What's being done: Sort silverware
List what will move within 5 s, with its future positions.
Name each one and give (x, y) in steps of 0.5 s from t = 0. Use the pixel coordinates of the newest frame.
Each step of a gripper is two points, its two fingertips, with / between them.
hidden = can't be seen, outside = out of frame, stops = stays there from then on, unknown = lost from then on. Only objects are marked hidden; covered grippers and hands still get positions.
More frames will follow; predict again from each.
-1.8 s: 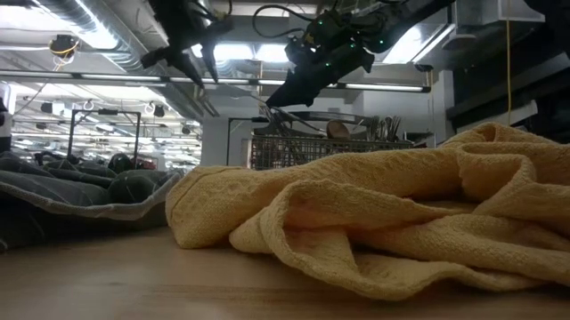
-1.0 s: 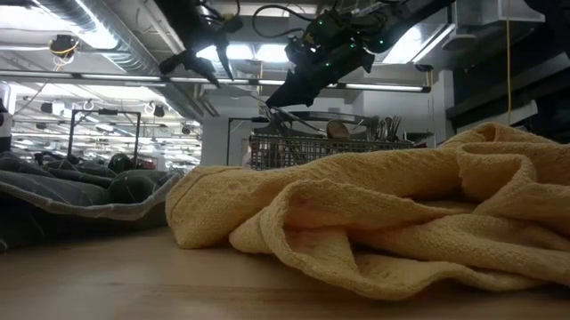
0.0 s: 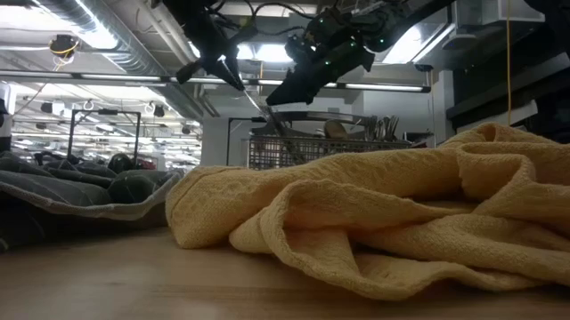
silver utensil: (269, 118) (282, 125) (294, 137) (297, 154) stops
robot's left gripper: (242, 90)/(242, 90) (252, 84)/(253, 84) (288, 106)/(289, 105) (279, 103)/(285, 99) (213, 42)/(218, 37) (167, 48)/(168, 43) (172, 57)/(172, 54) (151, 54)/(150, 52) (145, 75)/(145, 74) stops
robot's right gripper: (269, 101)/(270, 102) (279, 93)/(280, 94) (314, 41)/(315, 43) outside outside (409, 36)/(409, 40) (407, 64)/(406, 68) (415, 98)/(415, 101) (414, 106)/(414, 109) (430, 154)/(430, 158) (435, 172)/(436, 175)

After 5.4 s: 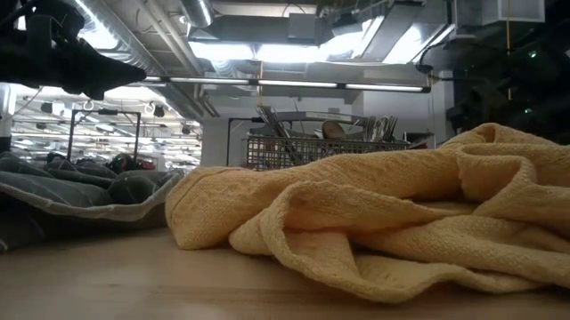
robot's right gripper: (433, 162)/(433, 165) (437, 108)/(436, 112) (461, 84)/(458, 89) (464, 74)/(460, 79) (480, 67)/(474, 70) stops

